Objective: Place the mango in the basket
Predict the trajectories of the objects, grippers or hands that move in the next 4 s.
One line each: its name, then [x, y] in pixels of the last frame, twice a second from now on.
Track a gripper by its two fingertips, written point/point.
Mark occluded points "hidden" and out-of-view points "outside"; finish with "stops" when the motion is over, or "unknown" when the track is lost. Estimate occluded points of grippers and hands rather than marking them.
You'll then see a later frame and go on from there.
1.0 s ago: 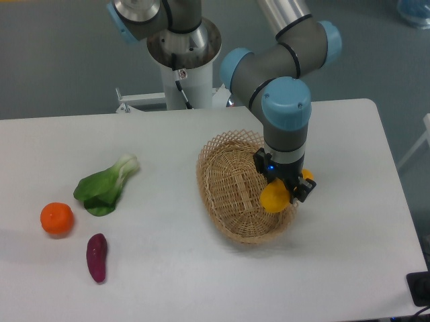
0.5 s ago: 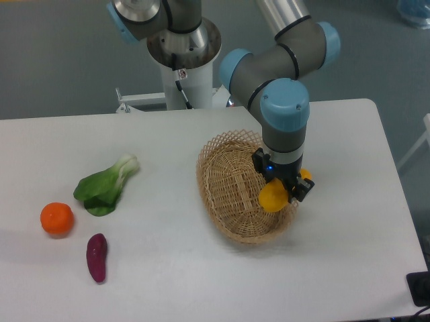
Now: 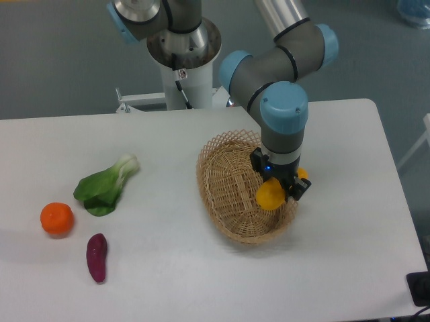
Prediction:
yellow mango: [281, 188] [259, 180] [249, 178] [240, 177] [230, 176] stops
gripper: [288, 197]/[270, 184] [264, 189]/[248, 176] [238, 173]/[224, 160] [238, 178]/[217, 158] [247, 179]/[222, 157] [274, 184]/[246, 165] [298, 204]/[267, 184] [313, 211]/[279, 190] [317, 211]/[283, 188]

